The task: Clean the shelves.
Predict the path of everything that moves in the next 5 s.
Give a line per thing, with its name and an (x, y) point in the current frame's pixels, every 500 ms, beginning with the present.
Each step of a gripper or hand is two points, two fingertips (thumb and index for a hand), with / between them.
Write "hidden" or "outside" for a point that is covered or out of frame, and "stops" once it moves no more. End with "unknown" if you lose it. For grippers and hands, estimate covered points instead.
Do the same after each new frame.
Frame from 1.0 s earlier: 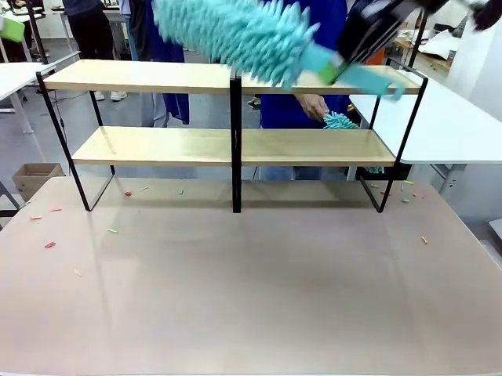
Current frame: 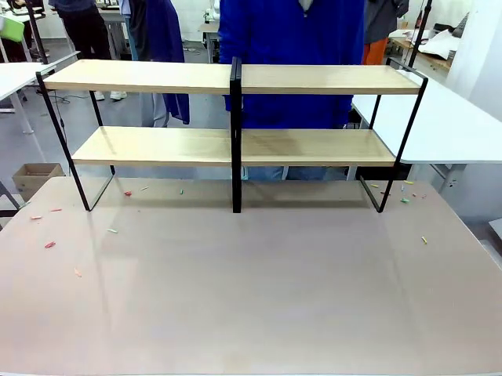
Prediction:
turquoise microfiber duster: hidden hidden hidden hidden hidden hidden (396, 264) (387, 292) (389, 296) stops
turquoise microfiber duster: hidden hidden hidden (222, 157) (194, 161) (167, 164) (139, 168) (122, 161) (172, 154) (220, 158) (242, 158)
hand on the left: outside (227, 177)/(222, 181) (226, 176)/(222, 181) (217, 128)/(211, 133) (200, 127)/(196, 133) (183, 125)/(181, 132) (166, 124)/(166, 132) (163, 125)/(163, 132) (195, 128)/(195, 136) (238, 132)/(235, 138) (246, 132)/(243, 138)
hand on the right: outside (321, 176)/(325, 181) (323, 175)/(327, 181) outside outside outside (312, 150)/(317, 159) (311, 150)/(315, 159) (311, 150)/(316, 159) (315, 154)/(320, 161) (322, 163)/(327, 170)
robot's left gripper: (15, 32)/outside (15, 32)/outside (15, 32)/outside (18, 34)/outside (51, 150)/(61, 171) (52, 211)/(61, 251) (38, 200)/(51, 239) stops
robot's right gripper: outside outside outside outside outside (498, 291)/(500, 294) (494, 284)/(496, 287) (474, 248)/(483, 266) outside outside outside

